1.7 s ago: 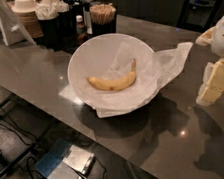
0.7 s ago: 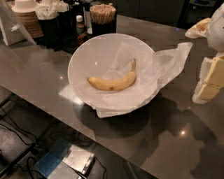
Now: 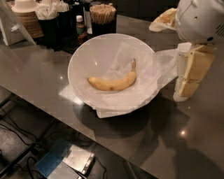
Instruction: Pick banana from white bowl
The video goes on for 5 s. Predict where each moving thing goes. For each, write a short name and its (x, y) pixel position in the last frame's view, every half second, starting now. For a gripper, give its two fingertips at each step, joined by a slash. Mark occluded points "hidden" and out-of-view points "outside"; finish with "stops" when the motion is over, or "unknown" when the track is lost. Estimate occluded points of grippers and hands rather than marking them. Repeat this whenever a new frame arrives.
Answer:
robot gripper: (179, 99)/(151, 28) (159, 96)/(130, 33) (138, 90)/(116, 36) (129, 87)/(119, 41) (128, 90)/(124, 47) (130, 93)/(128, 51) (130, 93)/(127, 52) (128, 94)/(124, 53) (126, 93)/(122, 56) (125, 91)/(120, 60) (123, 91)/(117, 63)

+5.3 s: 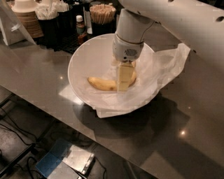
yellow banana: (115, 81) (115, 81) (115, 81) (115, 81) (115, 81) (115, 81) (115, 81) (117, 82) (119, 82) (118, 77) (116, 72)
robot gripper: (121, 92)/(115, 64) (121, 92)/(116, 69) (121, 92)/(117, 71) (121, 91)/(117, 73) (121, 91)/(118, 74) (121, 91)/(118, 76) (120, 91)/(119, 78) (121, 90)/(120, 79) (124, 90)/(123, 79) (124, 86)/(122, 73) (123, 82)/(122, 67)

